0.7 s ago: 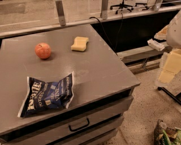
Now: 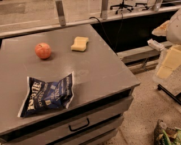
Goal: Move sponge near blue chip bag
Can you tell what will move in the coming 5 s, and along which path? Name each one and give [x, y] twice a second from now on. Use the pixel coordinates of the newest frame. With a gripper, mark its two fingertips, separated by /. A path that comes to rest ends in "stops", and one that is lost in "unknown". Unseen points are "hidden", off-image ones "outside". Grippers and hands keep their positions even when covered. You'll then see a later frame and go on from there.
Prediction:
robot gripper: [156, 80]/[152, 33] [138, 68]/[138, 27] [119, 56]/[124, 20] [106, 48]/[114, 16] [104, 48]/[112, 16] [98, 45]/[104, 15] [93, 46]/[98, 18] [88, 48]/[93, 23] [84, 51]/[88, 27] [83, 51]/[87, 31] [82, 51]/[85, 35]

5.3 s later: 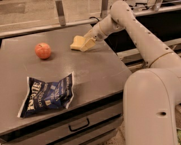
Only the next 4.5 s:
yellow sponge: [79, 43] [79, 42] [80, 41] [81, 45] [81, 47] [80, 48] [77, 52] [75, 61] [72, 70] [72, 71]
robot gripper: [82, 50]/[83, 37] [83, 49]/[83, 37] [85, 47]/[83, 35] [87, 50]/[83, 38] [86, 50]/[83, 42] [84, 50]/[83, 45] [82, 56]/[81, 51] [80, 64]/[79, 59] [78, 75]/[77, 70] [79, 77]/[76, 71]

